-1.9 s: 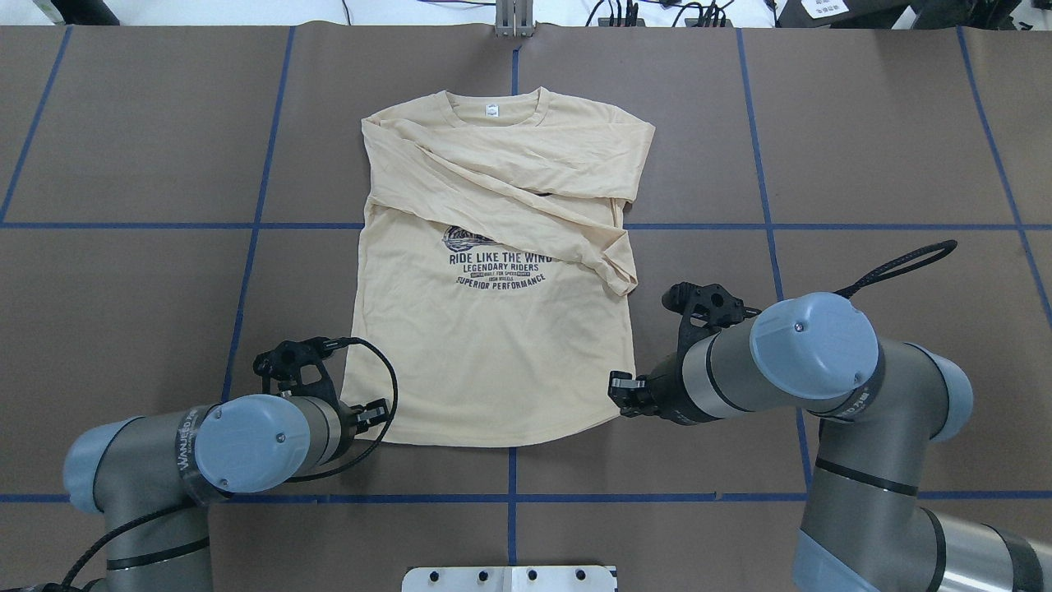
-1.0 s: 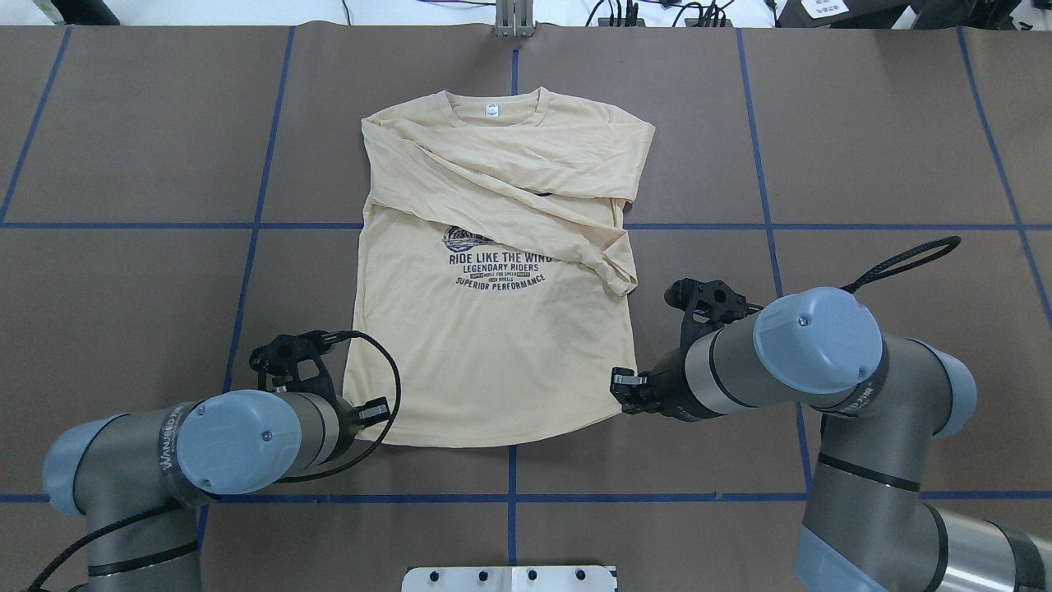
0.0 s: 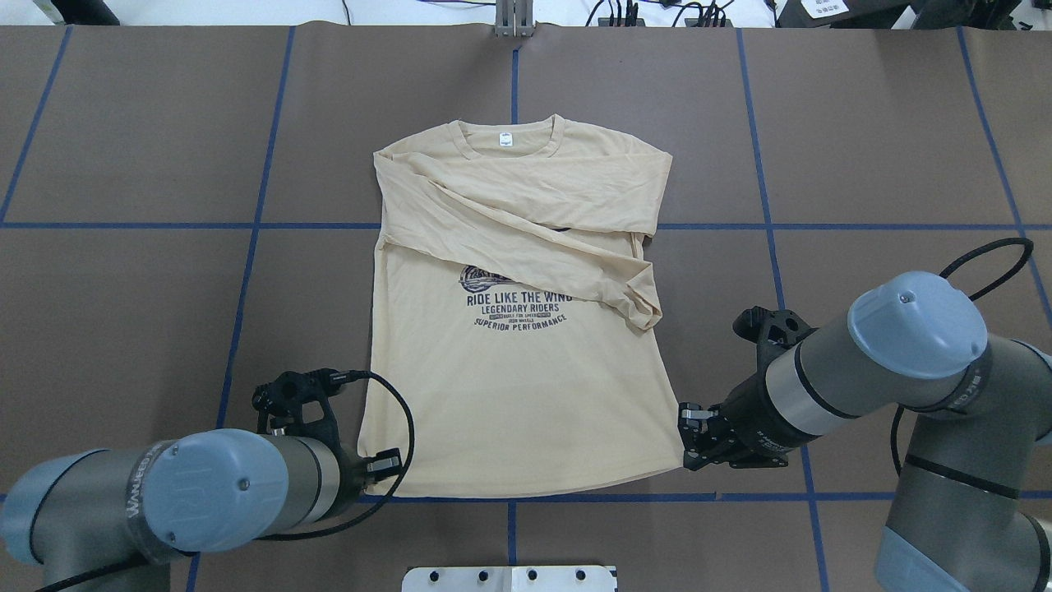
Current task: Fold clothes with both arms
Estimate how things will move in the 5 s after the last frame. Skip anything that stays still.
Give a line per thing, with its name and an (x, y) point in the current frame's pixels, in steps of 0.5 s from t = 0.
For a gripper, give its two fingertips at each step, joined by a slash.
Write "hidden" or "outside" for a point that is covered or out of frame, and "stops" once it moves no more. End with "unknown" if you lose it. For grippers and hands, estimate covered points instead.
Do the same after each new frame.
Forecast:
cream long-sleeved shirt: (519, 304) (516, 318) (518, 267) (518, 249) (517, 235) (516, 229) stops
robot's left gripper: (369, 465)/(372, 464) (392, 488)/(395, 487) (376, 356)/(378, 355) (374, 263)/(377, 262) (365, 184)/(368, 183) (384, 163)/(386, 162) (388, 163)/(390, 162) (387, 163)/(389, 163) (391, 159)/(393, 159) (393, 158)/(396, 157) (374, 159)/(415, 143)
robot's right gripper: (688, 458)/(688, 459) (680, 436)/(680, 436) (661, 317)/(661, 317) (667, 218)/(668, 218) (663, 178)/(663, 178) (649, 156)/(650, 156) (633, 144)/(634, 144) (631, 136)/(631, 137) (638, 135)/(638, 136) (641, 139)/(641, 139) (632, 131)/(654, 146)

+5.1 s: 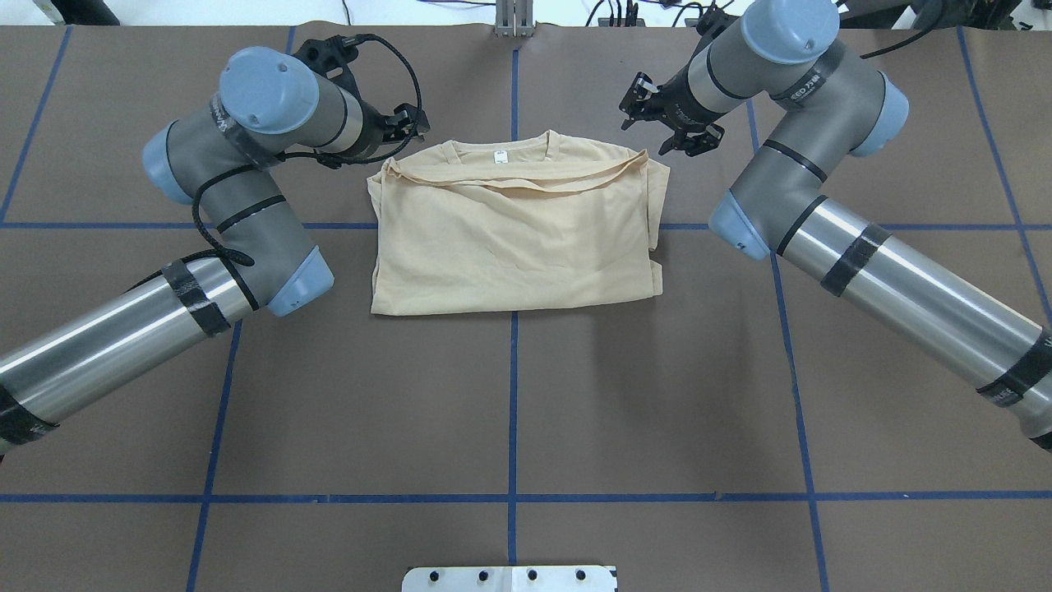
cream long-sleeved shirt: (516, 225) (516, 225) (516, 225) (516, 225) (516, 225) (516, 225) (516, 226) (516, 228) (512, 262) (516, 346) (517, 347)
robot's left gripper: (368, 157)/(418, 137) (351, 148)/(404, 126) (325, 158)/(379, 135) (321, 159)/(376, 136) (314, 164)/(369, 141) (313, 167)/(368, 144) (312, 167)/(367, 144) (312, 166)/(367, 143) (308, 165)/(365, 142) (303, 169)/(361, 146) (308, 182)/(365, 159)
robot's right gripper: (629, 128)/(659, 148) (618, 160)/(666, 189) (631, 252)/(681, 279) (630, 282)/(680, 307) (622, 271)/(673, 296) (622, 271)/(670, 294) (630, 277)/(652, 288) (628, 294)/(631, 295) (581, 379)/(584, 380) (534, 478)/(540, 481) (508, 439)/(565, 461)

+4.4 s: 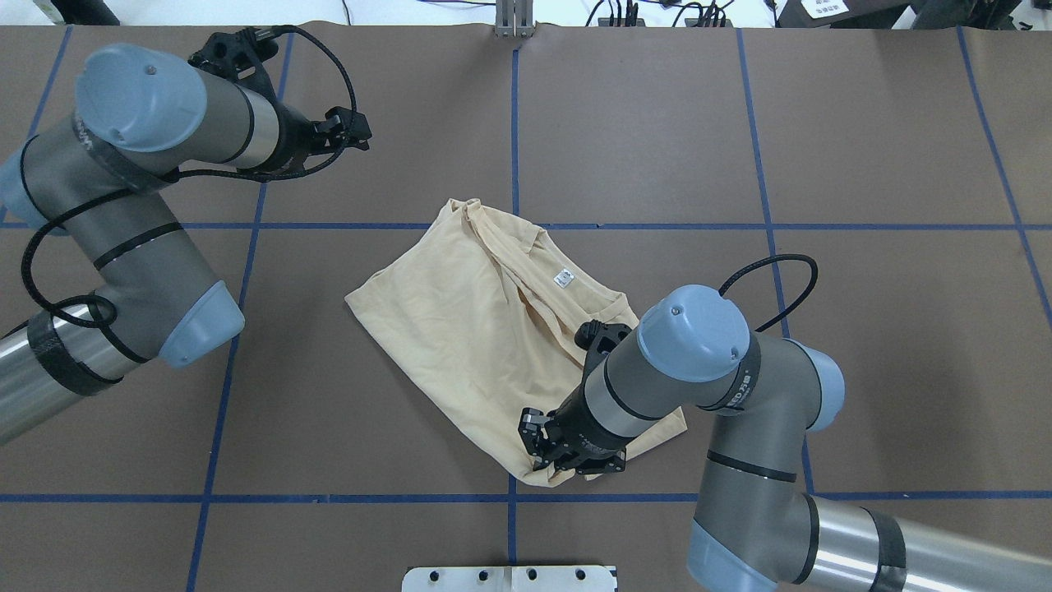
cream long-sleeved shirt: (516, 345) (517, 347) (517, 349) (518, 350) (518, 350) (518, 350) (518, 350) (519, 350) (520, 350) (523, 341) (521, 317)
robot's left gripper: (304, 168)/(362, 145) (307, 177)/(364, 154) (322, 247)/(373, 221) (348, 303)/(397, 279) (343, 302)/(391, 280) (341, 299)/(386, 279) (344, 300)/(386, 280) (364, 293)/(375, 288) (380, 279)/(381, 278) (404, 234)/(405, 233) (439, 182)/(440, 181)
robot's right gripper: (538, 470)/(544, 472) (505, 459)/(559, 479) (545, 306)/(605, 335) (577, 248)/(637, 276) (580, 241)/(640, 270) (581, 240)/(641, 269) (584, 238)/(643, 267) (588, 233)/(647, 263) (592, 230)/(651, 260) (599, 231)/(657, 261) (601, 229)/(659, 259)

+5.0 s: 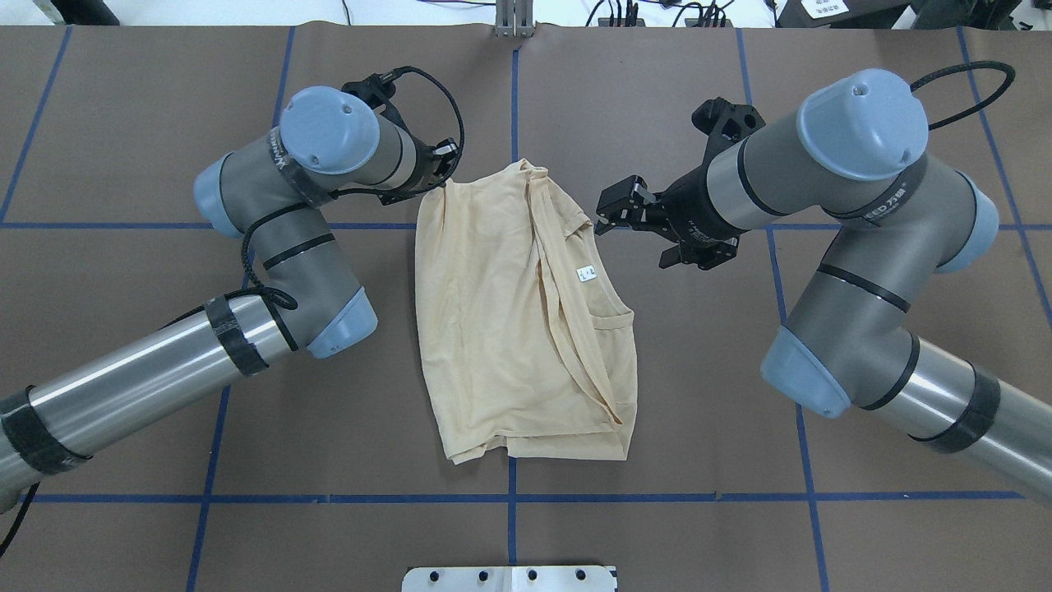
cream long-sleeved shirt: (521, 317) (519, 310) (517, 302) stops
robot's left gripper: (438, 183)/(439, 182) (448, 161)/(449, 160) (434, 153)/(451, 142) (368, 163)/(420, 137) (317, 180)/(375, 157) (312, 184)/(370, 161) (313, 189)/(371, 166) (317, 192)/(374, 169) (321, 199)/(378, 176) stops
robot's right gripper: (601, 230)/(659, 260) (606, 229)/(664, 259) (598, 243)/(657, 269) (590, 280)/(652, 291) (555, 351)/(619, 343) (552, 382)/(612, 363) (568, 384)/(626, 363) (601, 368)/(658, 346) (645, 351)/(702, 326) (588, 295)/(648, 272) (537, 272)/(593, 252)

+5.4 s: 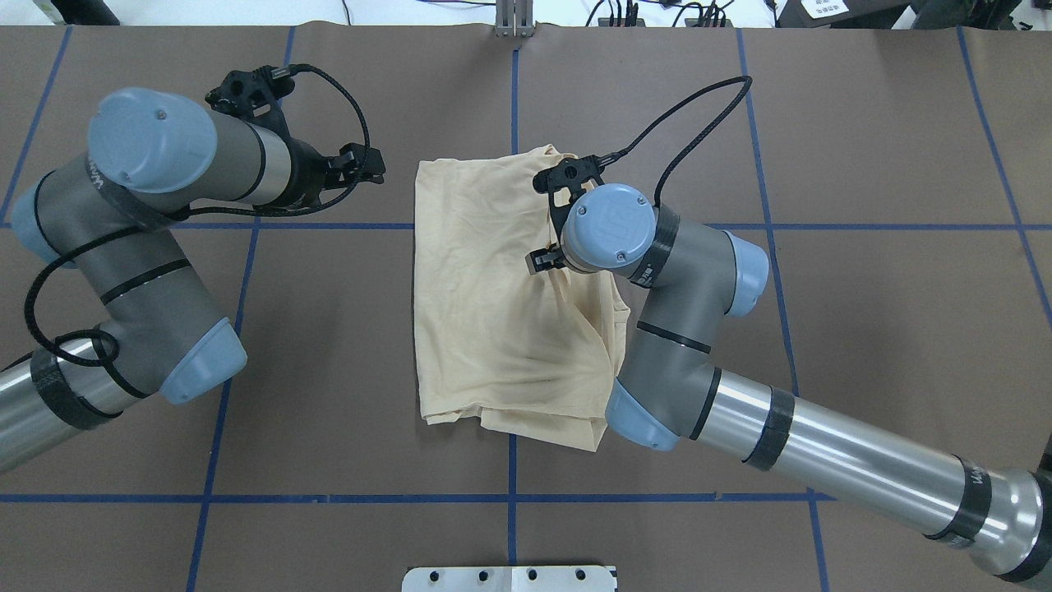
robot's left gripper: (321, 199)/(378, 177) (326, 198)/(383, 176) (326, 198)/(383, 177) (326, 198)/(384, 177) (355, 226)/(408, 195) (391, 337)/(432, 301) (407, 401)/(448, 368) (420, 423)/(464, 391) (428, 421)/(468, 394) (443, 409)/(458, 399) (450, 403)/(453, 400)
robot's right gripper: (553, 260)/(607, 243) (588, 244)/(642, 228) (614, 219)/(669, 203) (567, 186)/(625, 177) (575, 242)/(636, 249) (589, 301)/(648, 315) (594, 316)/(651, 330) (591, 315)/(648, 330) (592, 315)/(649, 331) (594, 316)/(651, 331) (580, 333)/(636, 355)

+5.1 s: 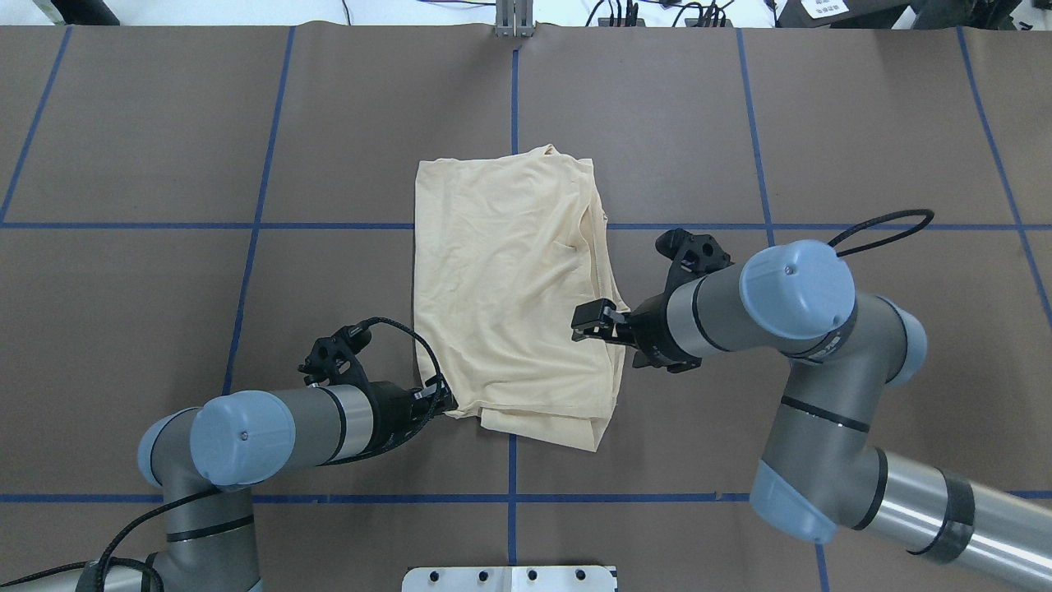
cream long-sleeved shirt: (516, 296) (516, 296) (516, 296) (516, 296) (516, 296) (516, 295) (515, 295) (515, 296) (522, 320) (528, 325) (526, 298)
robot's left gripper: (451, 402)/(454, 400) (451, 401)/(454, 399) (452, 402)/(454, 400) (451, 403)/(454, 400) (451, 402)/(453, 400) (449, 402)/(452, 400) (448, 402)/(451, 400) (449, 402)/(451, 400) (463, 424)/(466, 422) (461, 435)/(464, 433) (461, 345)/(464, 343)
robot's right gripper: (570, 346)/(625, 372) (544, 376)/(600, 404) (554, 380)/(610, 407) (561, 385)/(616, 412) (563, 387)/(618, 413) (566, 388)/(612, 411) (576, 392)/(581, 395) (577, 397)/(580, 399) (589, 432)/(592, 434) (594, 415)/(597, 416) (598, 342)/(602, 343)

